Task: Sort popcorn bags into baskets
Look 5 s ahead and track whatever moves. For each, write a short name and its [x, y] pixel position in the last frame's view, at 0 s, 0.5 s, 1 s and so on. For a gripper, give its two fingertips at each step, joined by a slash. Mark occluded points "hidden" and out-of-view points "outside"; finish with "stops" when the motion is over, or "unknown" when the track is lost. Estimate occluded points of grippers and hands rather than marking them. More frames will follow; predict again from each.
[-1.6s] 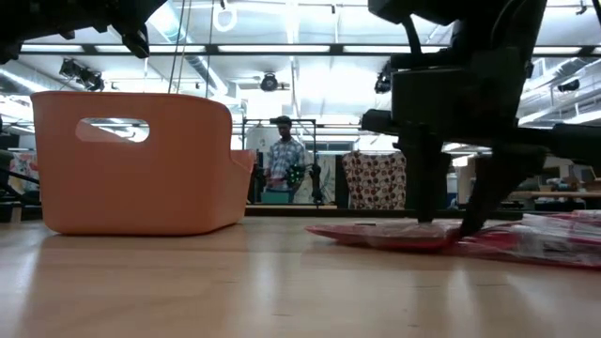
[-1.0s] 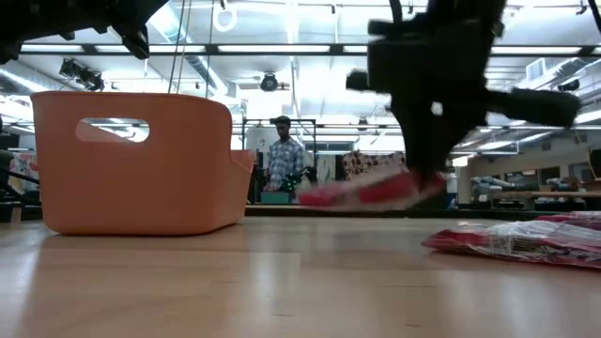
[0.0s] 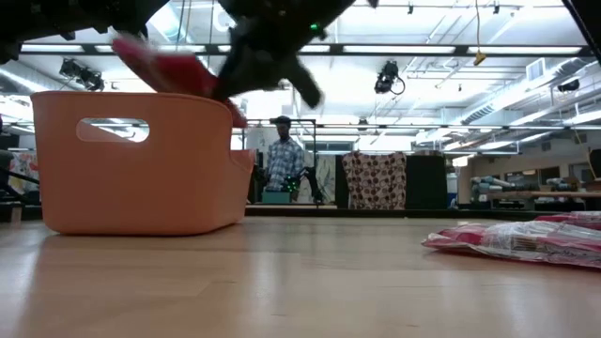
red popcorn bag: [529, 243] [529, 243] [529, 243] [529, 244] [532, 241] [491, 214] [402, 161] [323, 122] [259, 98] [194, 73] [174, 81]
robot's right gripper: [212, 98]/[211, 96] [231, 127]/[225, 115] [385, 158]/[364, 157] [555, 208]/[514, 204] [556, 240]/[527, 236] [500, 209]/[499, 209] [425, 155]/[425, 155] [317, 118]/[317, 118] [226, 85]/[226, 85] [199, 78]/[199, 77] [197, 80]/[197, 80]

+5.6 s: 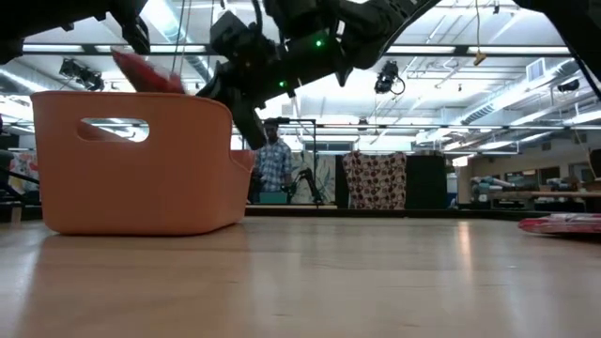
red popcorn bag: [580, 223] [580, 223] [580, 223] [580, 223] [580, 223] [580, 223] [578, 223] [577, 223] [525, 194] [436, 149] [331, 106]
robot's right gripper: [184, 107]/[184, 106] [208, 107]/[207, 95] [393, 145]/[373, 145] outside/[580, 182] outside outside outside outside [528, 163]/[527, 162] [392, 93]/[392, 92] [307, 53]/[307, 53]

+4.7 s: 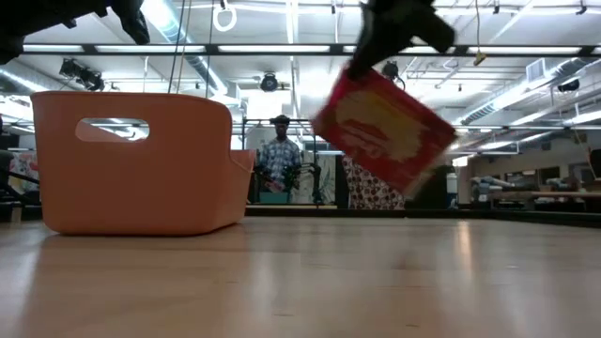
red popcorn bag: [385, 130] [284, 86] [219, 95] [183, 119] [152, 144] [155, 152] stops
robot's right gripper: [351, 75]/[351, 75] [272, 27]/[272, 27] [217, 31]/[217, 31] [174, 62]/[174, 62] [169, 111]/[168, 105] [249, 126]/[244, 117] [481, 164]/[452, 168] outside outside outside outside

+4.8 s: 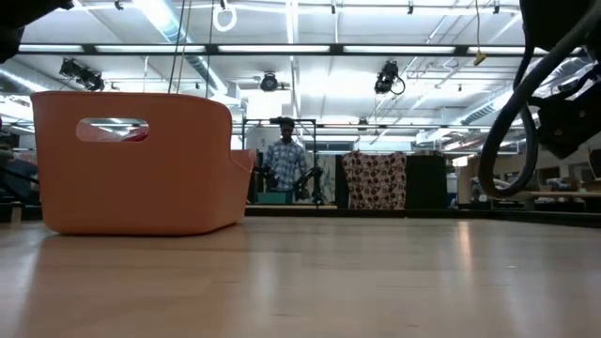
red popcorn bag: hidden hidden hidden [463, 159] [300, 101] [206, 97] [152, 126] [141, 135] stops
robot's right gripper: outside outside outside [434, 136]/[434, 135] [302, 99]/[302, 99] [217, 100]/[217, 99] [168, 108]/[165, 102] [207, 115]/[201, 99] [290, 110]/[286, 106] [403, 159]/[397, 158] [423, 107]/[419, 116]

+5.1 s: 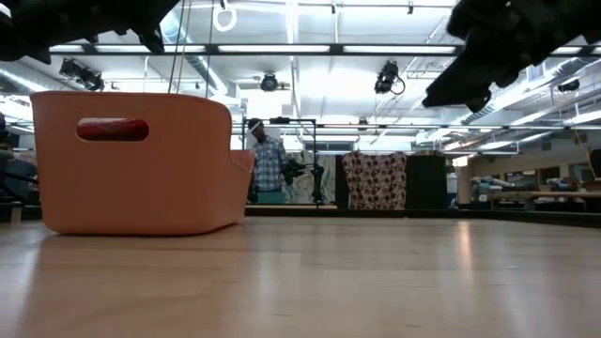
robot's left gripper: outside outside [185, 12]/[177, 2] [185, 26]/[178, 17] [171, 55]/[165, 46] [167, 71]/[163, 65] [163, 62]/[157, 54] stops
robot's right gripper: [426, 94]/[422, 104] [451, 62]/[443, 77] [467, 55]/[458, 71] [471, 42]/[461, 57] [475, 31]/[464, 44] [484, 17]/[470, 33] [463, 53]/[456, 67] stops

